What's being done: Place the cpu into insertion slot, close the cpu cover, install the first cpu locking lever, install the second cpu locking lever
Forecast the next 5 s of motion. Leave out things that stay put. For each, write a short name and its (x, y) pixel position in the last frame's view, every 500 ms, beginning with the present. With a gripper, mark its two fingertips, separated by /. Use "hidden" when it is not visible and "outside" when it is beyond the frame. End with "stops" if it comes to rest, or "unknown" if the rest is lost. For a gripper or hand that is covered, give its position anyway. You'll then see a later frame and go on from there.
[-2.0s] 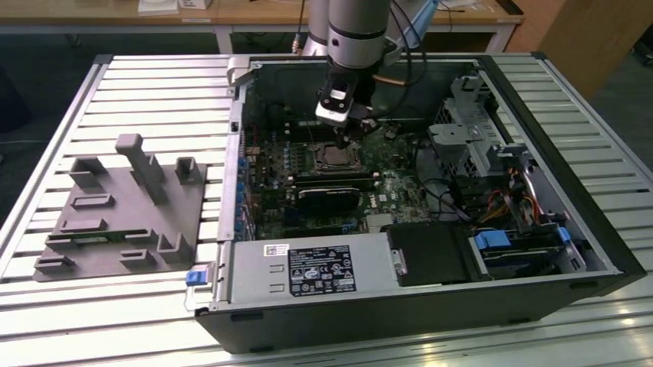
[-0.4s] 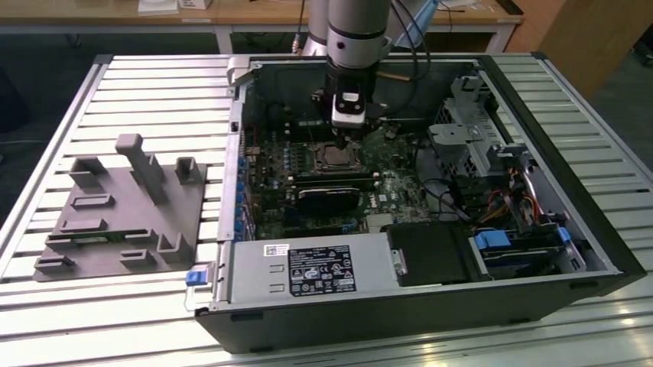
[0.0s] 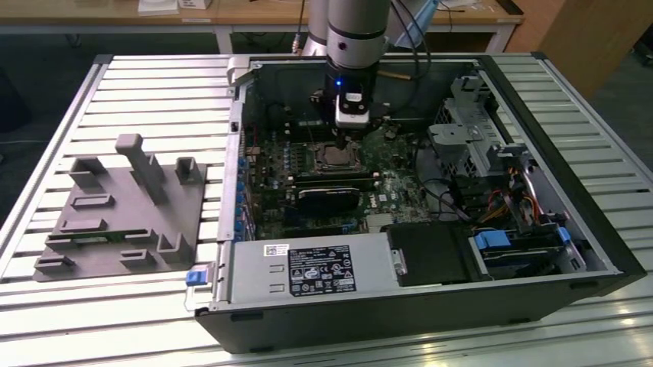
gripper: (343, 152)/(342, 152) (342, 152)/(342, 152) (342, 152)/(342, 152) (342, 152)/(342, 152) (342, 153)/(342, 153) (342, 153)/(342, 153) (342, 153)/(342, 153) (344, 154)/(344, 154) (341, 155)/(341, 155) (334, 156)/(334, 156) (329, 158)/(329, 158)

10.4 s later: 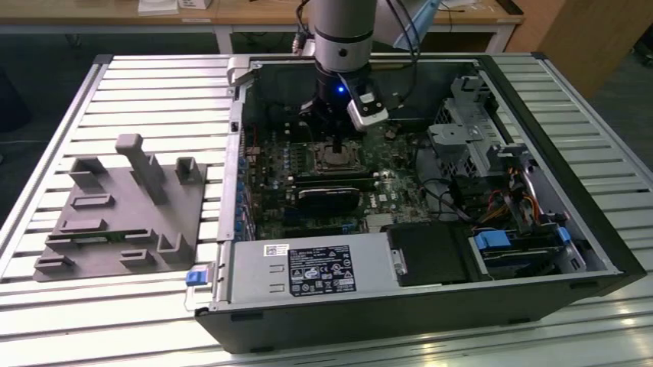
gripper: (338, 155)/(338, 155) (338, 154)/(338, 154) (338, 153)/(338, 153) (338, 153)/(338, 153) (338, 153)/(337, 153) (335, 153)/(334, 153) (333, 153)/(333, 153) (334, 149)/(333, 149) (333, 147)/(333, 147) (326, 148)/(326, 148) (320, 148)/(319, 148)

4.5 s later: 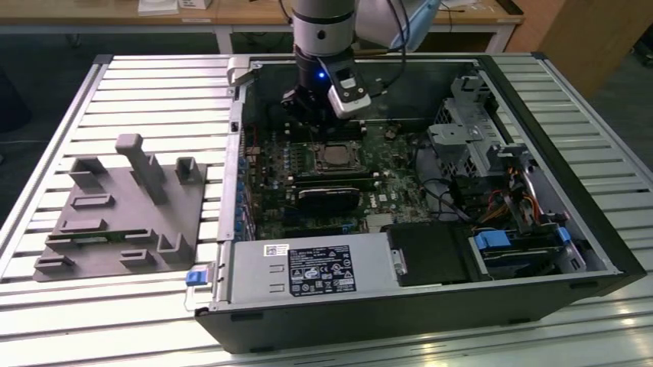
metal cpu locking lever: (310, 133) (310, 133) (310, 133) (310, 133) (310, 133) (310, 133) (310, 133) (314, 133) (321, 133) (328, 133) (332, 134)
gripper: (326, 148)/(326, 148) (320, 148)/(319, 148) (312, 149)/(312, 149) (308, 147)/(307, 147) (306, 142)/(305, 142) (303, 139)/(302, 139) (301, 134)/(300, 134) (300, 131)/(300, 131) (304, 131)/(303, 131) (315, 130)/(315, 130) (327, 130)/(327, 130)

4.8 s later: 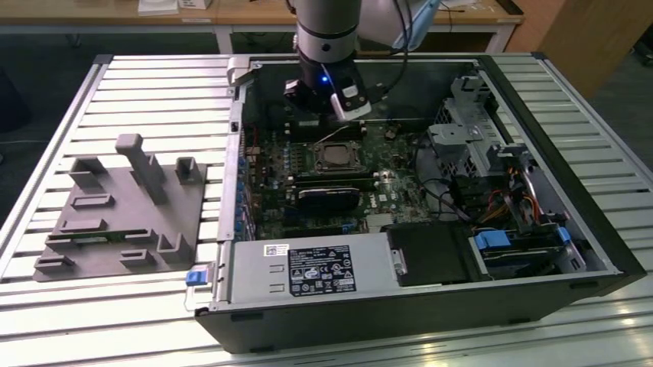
gripper: (322, 130)/(322, 130) (334, 129)/(334, 129) (341, 129)/(340, 129) (341, 129)/(340, 129) (341, 131)/(341, 131) (343, 132)/(342, 132) (343, 134)/(343, 134) (342, 136)/(342, 136) stops

